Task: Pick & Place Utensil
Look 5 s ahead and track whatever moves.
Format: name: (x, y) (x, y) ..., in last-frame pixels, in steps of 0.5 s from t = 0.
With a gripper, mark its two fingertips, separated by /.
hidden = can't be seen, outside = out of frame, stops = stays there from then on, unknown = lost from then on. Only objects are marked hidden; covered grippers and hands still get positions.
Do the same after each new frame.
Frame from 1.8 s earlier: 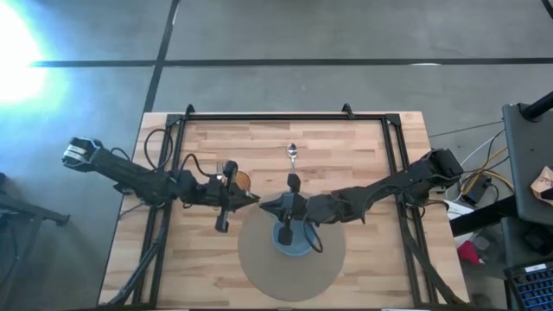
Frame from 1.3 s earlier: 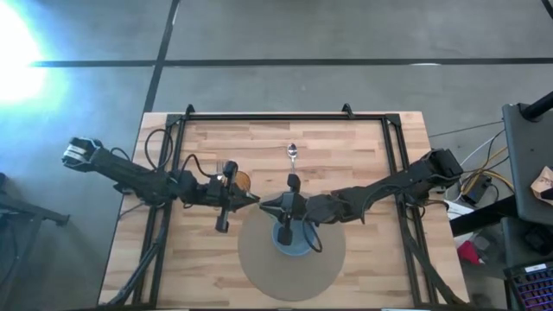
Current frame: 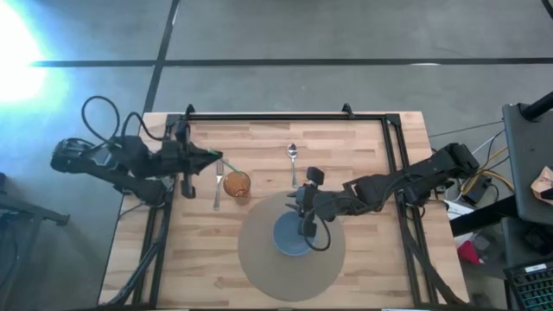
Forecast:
green straw: (226, 163) (230, 171) (232, 176) (233, 176) (233, 176) (233, 176) (233, 177) (233, 177) (233, 176) (232, 172) (233, 171)
robot's left gripper: (222, 153)/(222, 153) (228, 162)/(228, 162) (235, 169)/(235, 169) (234, 167)/(234, 167) (234, 167)/(234, 167) (234, 169)/(234, 169) (234, 169)/(234, 169) (233, 167)/(235, 172) (232, 163)/(235, 171) (224, 155)/(228, 163) (221, 151)/(225, 159)

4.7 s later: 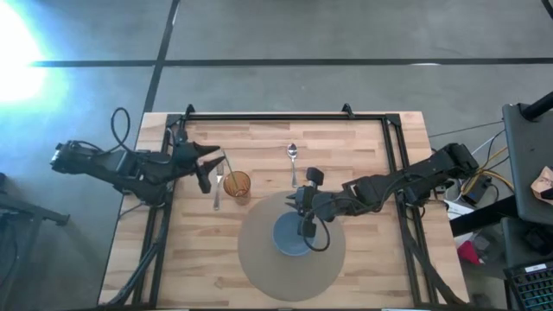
green straw: (231, 170) (239, 173) (246, 179) (246, 182) (246, 182) (246, 182) (246, 182) (248, 184) (253, 188) stops
robot's left gripper: (220, 147)/(224, 156) (227, 163)/(230, 171) (222, 163)/(226, 172) (202, 150)/(208, 157) (198, 161)/(205, 167) (197, 175)/(204, 180) (195, 166)/(203, 168) (207, 172)/(215, 172) (211, 177)/(219, 178) (212, 179)/(219, 180) (214, 182)/(222, 183)

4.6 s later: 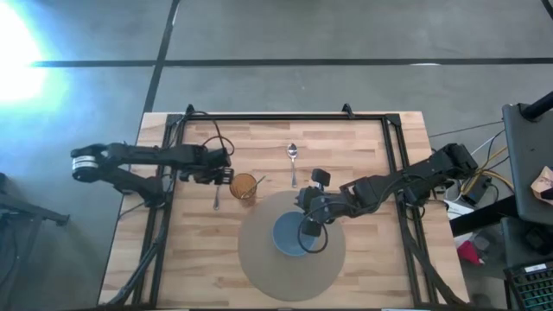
silver fork: (219, 184) (219, 184) (217, 183) (215, 182) (214, 172) (218, 154) (222, 137) (234, 131) (244, 135) (250, 142) (253, 148)
robot's left gripper: (212, 180)/(219, 180) (214, 182)/(221, 183) (214, 182)/(218, 183) (215, 180)/(216, 180) (216, 169)/(216, 170) (218, 152)/(219, 152) (220, 131)/(220, 131) (237, 126)/(238, 126) (249, 134)/(249, 134) (256, 144)/(256, 144) (260, 149)/(259, 150)
robot's right gripper: (296, 203)/(296, 199) (297, 204)/(298, 200) (297, 204)/(298, 200) (297, 204)/(298, 200) (298, 203)/(298, 199) (297, 201)/(298, 197) (301, 204)/(302, 200) (309, 213)/(310, 208) (305, 214)/(306, 210) (296, 216)/(296, 212) (287, 204)/(286, 194)

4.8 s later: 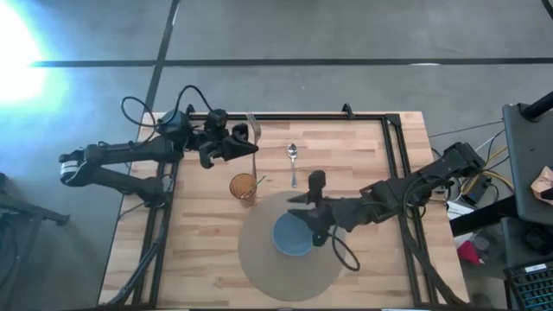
silver fork: (254, 146) (252, 151) (249, 155) (246, 163) (244, 167) (245, 164) (248, 163) (249, 162) (251, 158) (255, 148) (264, 130)
robot's left gripper: (257, 148)/(256, 148) (257, 150)/(257, 150) (252, 155)/(251, 155) (247, 170)/(247, 170) (246, 170)/(245, 170) (249, 165)/(248, 165) (250, 161)/(249, 161) (251, 160)/(250, 161) (253, 159)/(250, 160) (260, 156)/(253, 164) (262, 136)/(254, 146)
robot's right gripper: (289, 210)/(288, 201) (281, 201)/(280, 193) (274, 197)/(273, 193) (259, 201)/(258, 201) (251, 198)/(252, 199) (248, 195)/(249, 198) (247, 195)/(250, 197) (248, 189)/(249, 189) (251, 182)/(251, 182) (255, 166)/(255, 166) (265, 150)/(265, 150)

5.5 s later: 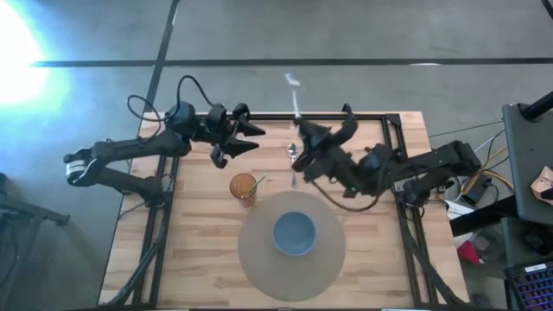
silver fork: (296, 104) (325, 105) (325, 120) (316, 150) (317, 176) (322, 191) (314, 204) (307, 218) (300, 224) (303, 224) (304, 224)
robot's left gripper: (264, 132)/(259, 144) (254, 128)/(252, 140) (242, 133)/(242, 145) (240, 140)/(240, 152) (239, 143)/(240, 155) stops
robot's right gripper: (294, 120)/(294, 120) (324, 105)/(324, 105) (325, 118)/(325, 118) (317, 143)/(317, 143) (315, 171)/(315, 171) (325, 183)/(325, 183) (330, 194)/(330, 194) (315, 199)/(315, 199) (302, 206)/(302, 206) (305, 210)/(305, 210) (307, 209)/(307, 209)

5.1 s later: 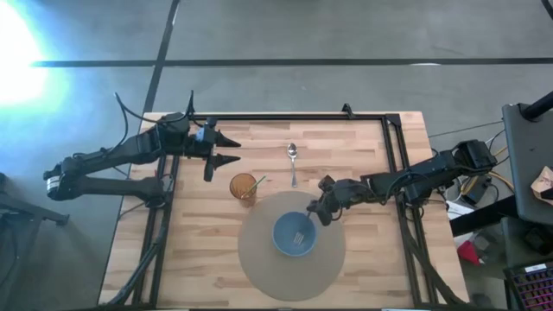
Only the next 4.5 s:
robot's right gripper: (307, 209)/(307, 209) (307, 210)/(308, 208) (310, 210)/(313, 206) (315, 205)/(317, 202) (316, 201)/(318, 198) (310, 171)/(311, 167) (308, 141)/(314, 134) (300, 147)/(308, 141) (299, 154)/(306, 147) (292, 159)/(300, 154)

